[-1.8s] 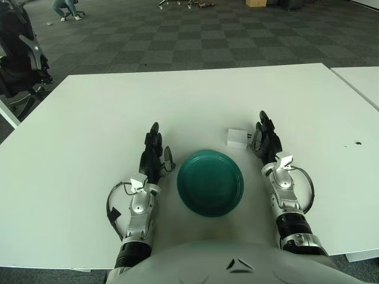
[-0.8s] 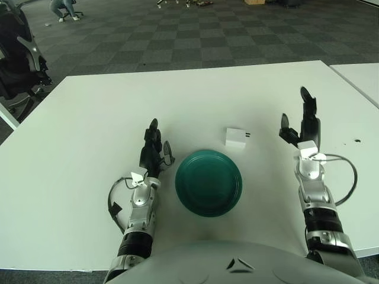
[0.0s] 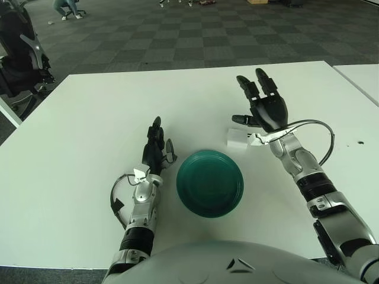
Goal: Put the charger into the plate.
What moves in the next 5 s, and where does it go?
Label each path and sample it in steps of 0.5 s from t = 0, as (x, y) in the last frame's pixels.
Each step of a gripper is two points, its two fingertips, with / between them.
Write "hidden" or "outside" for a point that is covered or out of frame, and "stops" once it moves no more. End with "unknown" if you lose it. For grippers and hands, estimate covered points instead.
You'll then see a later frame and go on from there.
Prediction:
white charger: (237, 138) (237, 138) (237, 138) (237, 138) (237, 138) (237, 138) (237, 138) (237, 138) (235, 134) (233, 130) (233, 129)
left gripper: (169, 140)/(159, 117) (169, 139)/(159, 117) (171, 139)/(160, 116) (172, 137)/(162, 115) (173, 136)/(163, 115) (174, 136)/(164, 114) stops
right gripper: (233, 118)/(239, 76) (231, 126)/(226, 87) (231, 129)/(224, 92) (230, 131)/(223, 95) (229, 136)/(221, 100) (227, 141)/(219, 104) (229, 145)/(220, 108) (231, 147)/(224, 110) (232, 143)/(227, 110) (232, 139)/(230, 110) (234, 139)/(231, 113)

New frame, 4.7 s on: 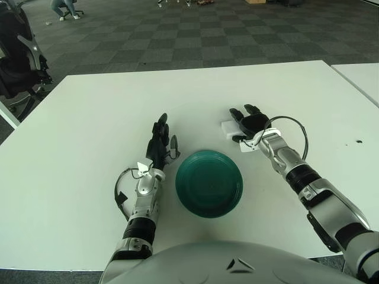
white charger: (232, 129) (233, 130) (243, 132) (249, 131) (246, 121) stops
left gripper: (175, 135)/(165, 114) (176, 136)/(167, 114) (180, 137)/(171, 114) (181, 137)/(173, 114) (178, 135)/(171, 113) (168, 131)/(159, 109) (168, 131)/(157, 107) (168, 132)/(157, 108) (168, 133)/(158, 109) (168, 137)/(159, 113) (168, 141)/(160, 118)
right gripper: (232, 138)/(231, 109) (235, 140)/(231, 115) (247, 142)/(240, 118) (253, 140)/(247, 118) (247, 130)/(246, 105) (244, 130)/(248, 104) (243, 130)/(248, 105) (243, 130)/(248, 108) (243, 130)/(247, 110) (242, 130)/(247, 107) (242, 130)/(246, 104)

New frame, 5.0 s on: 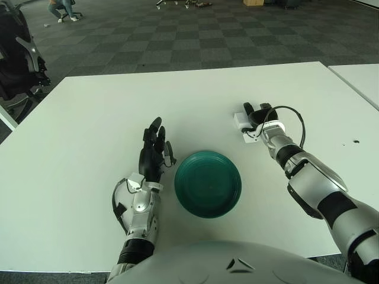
white charger: (243, 121) (242, 121) (239, 121) (227, 126) (218, 129) (224, 131) (228, 128) (230, 115) (228, 111) (221, 130) (216, 149)
left gripper: (168, 141)/(160, 118) (167, 143)/(159, 120) (165, 146)/(157, 122) (165, 146)/(158, 123) (165, 147)/(159, 124) (162, 146)/(157, 126) (160, 146)/(156, 126) (161, 145)/(156, 125) stops
right gripper: (242, 130)/(246, 104) (240, 130)/(246, 110) (235, 131)/(241, 112) (224, 136)/(228, 115) (217, 139)/(218, 118) (227, 141)/(220, 121) (233, 138)/(221, 119) (236, 126)/(220, 106) (236, 122)/(216, 102) (232, 141)/(206, 122) (230, 155)/(200, 140)

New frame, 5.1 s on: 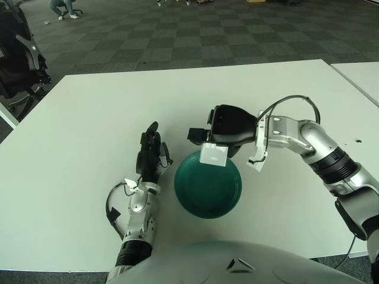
white charger: (214, 153) (210, 171) (211, 173) (210, 175) (200, 173) stops
left gripper: (163, 143)/(156, 122) (164, 143)/(156, 122) (169, 144)/(159, 122) (169, 144)/(159, 122) (168, 144)/(156, 118) (167, 146)/(154, 120) (166, 147)/(152, 122) (162, 149)/(151, 124) (159, 151)/(150, 125) (155, 152)/(149, 127) (155, 153)/(149, 128)
right gripper: (229, 157)/(198, 143) (225, 173)/(195, 162) (226, 175)/(196, 163) (224, 177)/(195, 166) (219, 177)/(179, 157) (217, 175)/(177, 149) (214, 172)/(175, 141) (231, 158)/(206, 127) (249, 143)/(237, 114) (261, 131)/(262, 105) (238, 131)/(238, 109)

